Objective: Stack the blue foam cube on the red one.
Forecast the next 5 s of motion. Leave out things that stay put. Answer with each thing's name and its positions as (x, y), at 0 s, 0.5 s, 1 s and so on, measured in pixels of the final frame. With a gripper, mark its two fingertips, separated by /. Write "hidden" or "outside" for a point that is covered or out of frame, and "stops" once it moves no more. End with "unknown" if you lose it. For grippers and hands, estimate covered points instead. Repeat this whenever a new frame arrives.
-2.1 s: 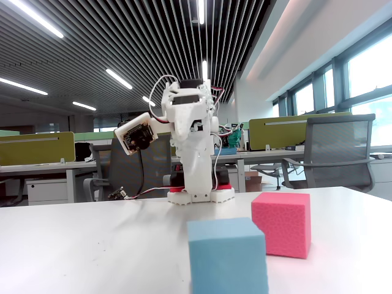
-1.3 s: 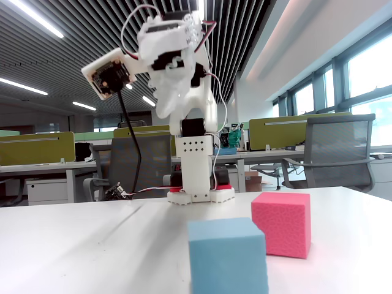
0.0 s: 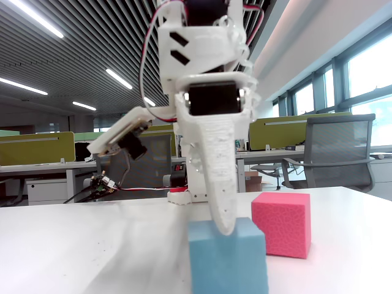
blue foam cube: (228, 262) (228, 260) (224, 214) (225, 127) (256, 135) (272, 160) (273, 166) (273, 172) (274, 177) stops
white robot gripper: (227, 233)/(217, 229) (227, 246)/(217, 236) (223, 199)/(215, 198) (224, 105)/(216, 119) (262, 116)/(244, 127) (278, 137)/(256, 146) (267, 116)/(249, 134) (256, 95)/(241, 121) (246, 87)/(234, 118) (239, 129)/(226, 154) (239, 152)/(225, 175)

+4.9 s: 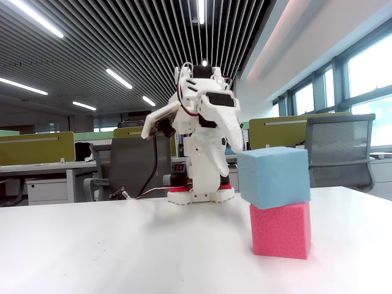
white robot gripper: (239, 153)/(225, 175) (239, 150)/(226, 175) (239, 148)/(227, 174) (239, 148)/(227, 173) (241, 141)/(227, 173) stops

